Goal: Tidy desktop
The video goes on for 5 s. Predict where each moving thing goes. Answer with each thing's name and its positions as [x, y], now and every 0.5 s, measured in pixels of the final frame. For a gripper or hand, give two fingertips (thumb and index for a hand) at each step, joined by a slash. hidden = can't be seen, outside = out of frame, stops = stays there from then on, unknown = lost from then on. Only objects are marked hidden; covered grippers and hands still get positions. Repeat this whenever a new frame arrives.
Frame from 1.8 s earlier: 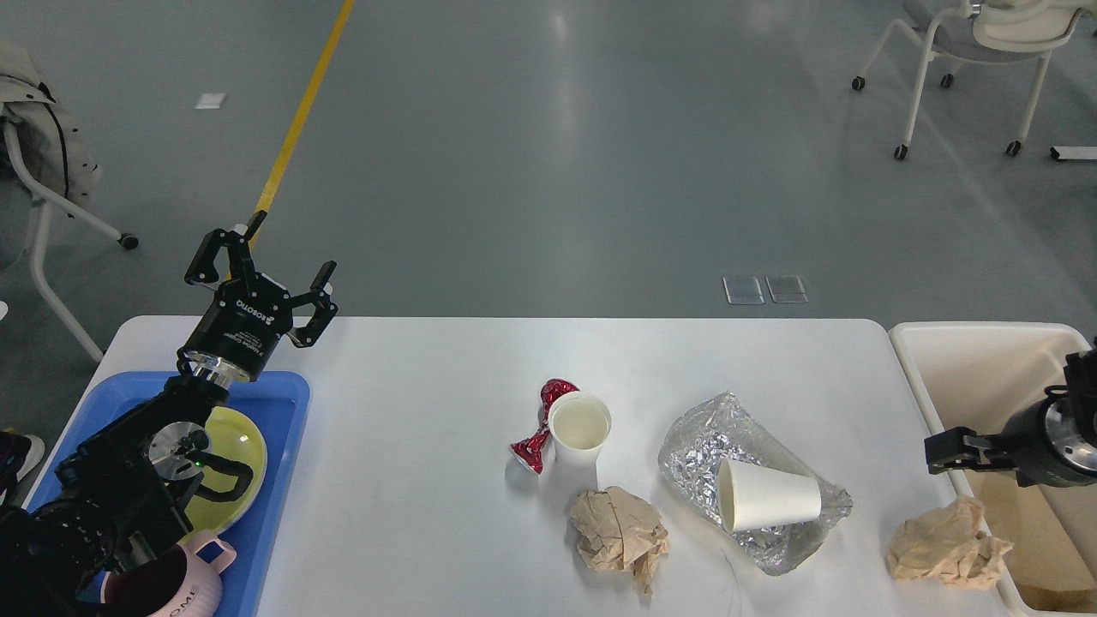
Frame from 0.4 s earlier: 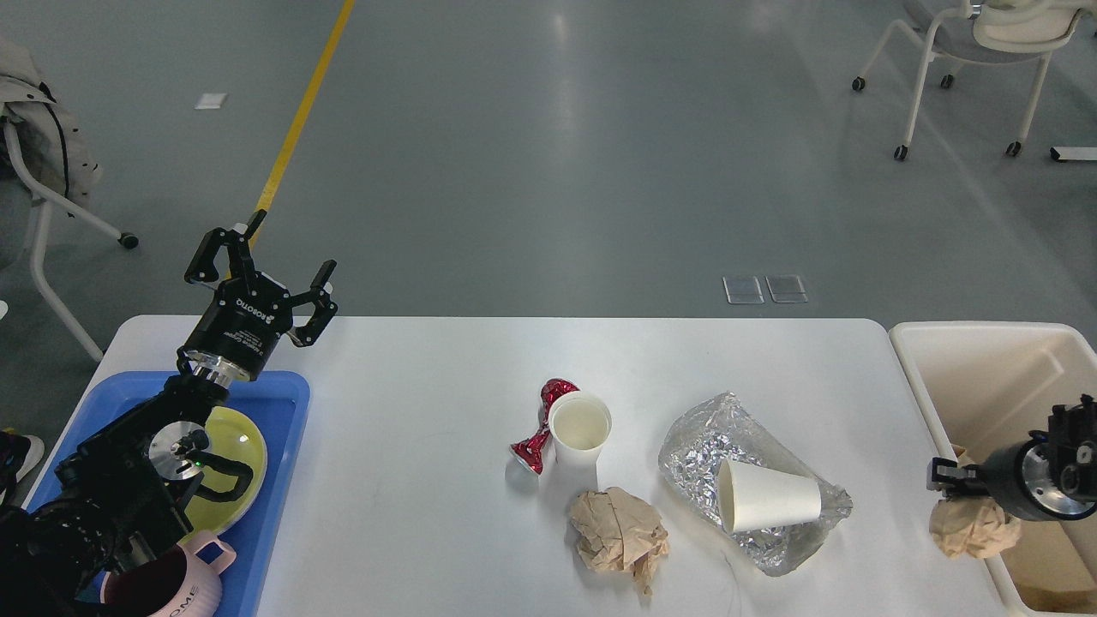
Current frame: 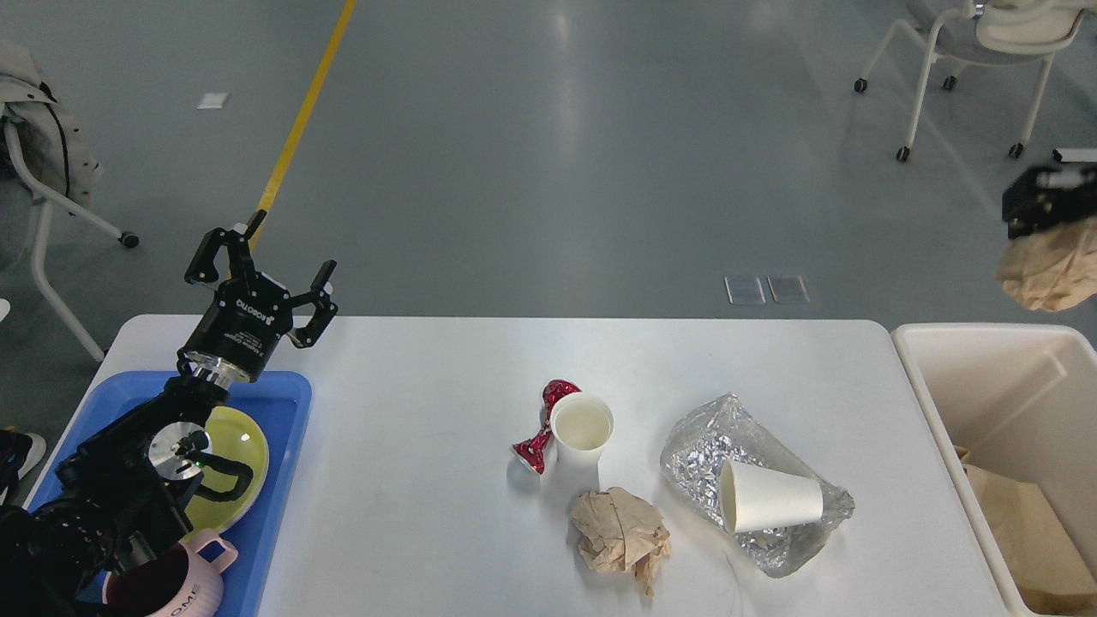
crumpled brown paper: [1051, 264] hidden [1032, 485] hidden hidden hidden hidden hidden hidden hidden hidden
aluminium foil tray: [751, 483] [751, 483] [751, 483] [751, 483] [751, 483] [751, 483] [751, 483] [751, 483] [760, 459] [818, 361] [936, 234]
white paper cup: [768, 497] [768, 497] [768, 497] [768, 497] [768, 497] [768, 497] [768, 497] [768, 497] [766, 467] [782, 361] [865, 245]
robot's right gripper: [1034, 205]/[1034, 205] outside [1000, 457]/[1082, 472] [1014, 448]/outside [1000, 353]/[1087, 381] [837, 322]/[930, 330] [796, 505]/[871, 534] [809, 554]/[833, 565] [804, 553]/[804, 553] [921, 369]/[921, 369] [1034, 222]/[1034, 222]

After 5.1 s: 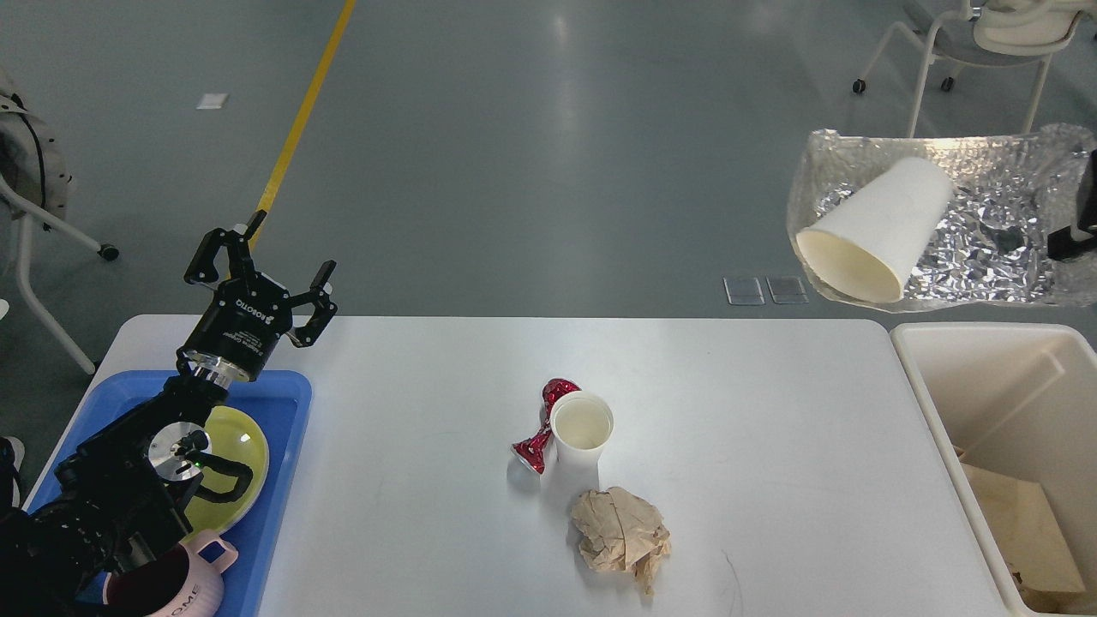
aluminium foil tray: [951, 219] [1048, 374] [1046, 497] [1022, 518] [1030, 531] [1022, 521] stops
white paper cup: [876, 231] [1023, 380] [1006, 515] [1020, 543] [1033, 559] [1025, 547] stops
white paper cup: [579, 428] [579, 428] [579, 428] [579, 428] [590, 430] [581, 428] [584, 430] [588, 431] [647, 382] [781, 139] [981, 233]
robot's right gripper: [1054, 243]/[1054, 243] outside outside [1037, 519]/outside [843, 231]/[939, 216] [647, 309]/[722, 306] [578, 421]/[642, 422] [607, 430]/[615, 430] [658, 397]/[658, 397] [818, 129]/[818, 129] [1055, 260]/[1055, 260]

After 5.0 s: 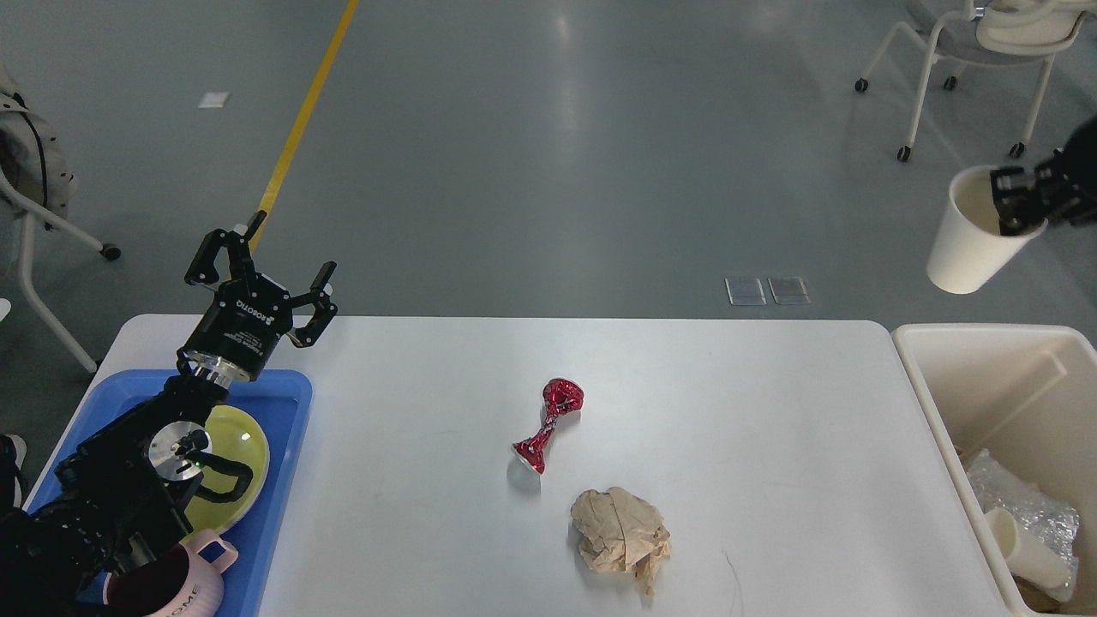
white paper cup: [980, 231] [1038, 447] hidden hidden hidden hidden hidden hidden hidden hidden hidden
robot's right gripper: [1054, 258]/[1054, 258] [1033, 453]/outside [987, 387]/[1070, 403] [759, 170]/[852, 172] [624, 328]/[691, 349] [525, 388]/[582, 421] [479, 406]/[535, 441] [461, 422]/[519, 456] [514, 406]/[563, 446] [541, 407]/[586, 449] [502, 399]/[551, 436]

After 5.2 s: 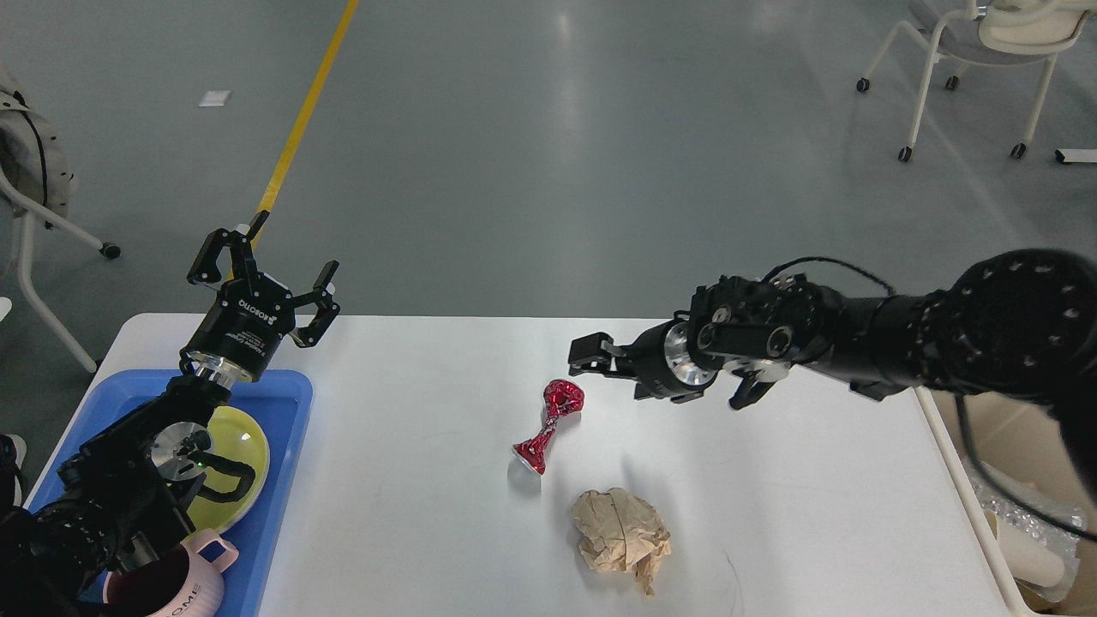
crumpled brown paper: [619, 533] [619, 533] [619, 533] [619, 533] [619, 533] [616, 534] [612, 535] [642, 526] [740, 486] [907, 396] [1020, 327]
robot's right gripper: [568, 372]/[628, 394] [828, 323]/[919, 297] [764, 375]/[851, 369] [633, 490]/[703, 497] [594, 513]/[660, 523] [597, 523]/[661, 536] [588, 531]/[617, 539] [613, 525]/[613, 525] [706, 490]/[706, 490] [909, 383]/[909, 383] [1026, 290]/[1026, 290]

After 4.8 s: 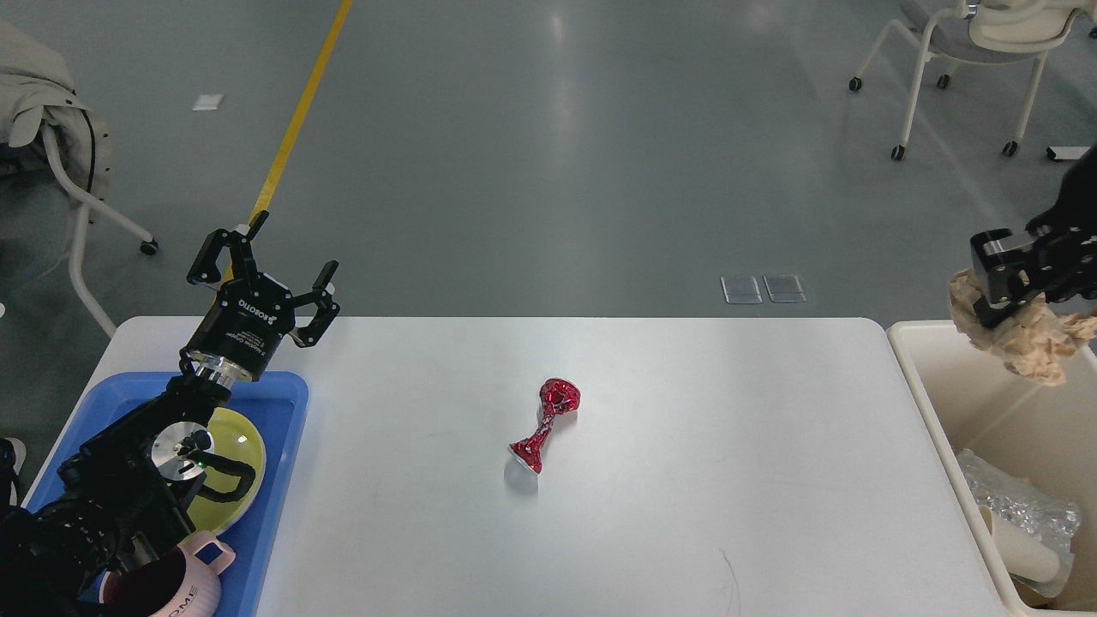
crumpled brown paper: [1020, 327] hidden hidden [1040, 482] [982, 490] stops
crushed red can: [545, 425] [545, 425] [545, 425] [545, 425] [738, 452] [856, 530] [935, 579] [1001, 608] [1000, 608] [996, 606] [989, 600]
hand on the left: outside outside outside outside [33, 211]/[21, 225] [11, 216]/[17, 231] [6, 212]/[13, 228] [4, 212]/[9, 228] [5, 212]/[10, 228] outside outside
hand on the right: outside outside outside [442, 411]/[477, 422] [470, 406]/[495, 422] [160, 260]/[160, 277] [82, 208]/[75, 221] [67, 227]/[54, 247] [55, 226]/[40, 246] [0, 206]/[0, 223] outside
robot's right gripper: [1005, 314]/[1005, 314] outside outside [1011, 453]/[1094, 472] [1023, 426]/outside [931, 332]/[1014, 348] [886, 254]/[980, 266] [936, 506]/[1026, 530] [951, 589]/[1041, 615] outside outside

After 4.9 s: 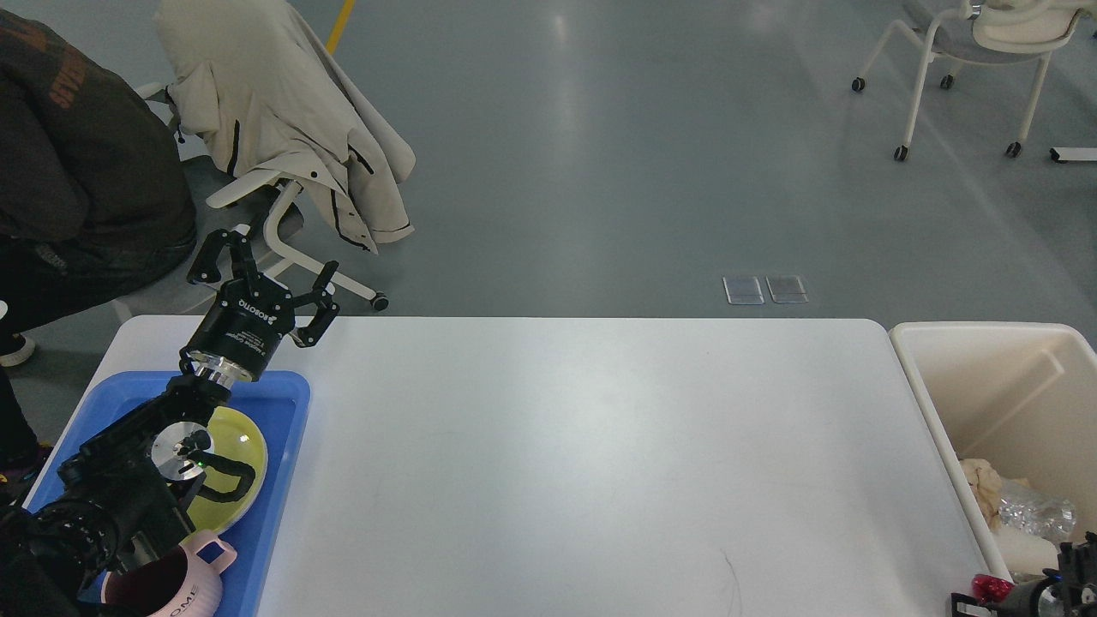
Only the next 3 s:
crushed red can: [991, 605] [979, 578] [1036, 298] [1060, 251] [1045, 388] [1018, 442] [970, 452]
robot's right gripper: outside [972, 609]/[972, 609] [1026, 274]/[1026, 274] [1085, 265]/[1085, 265] [1050, 431]/[1066, 435] [1001, 422]/[1080, 446] [912, 96]/[898, 168]

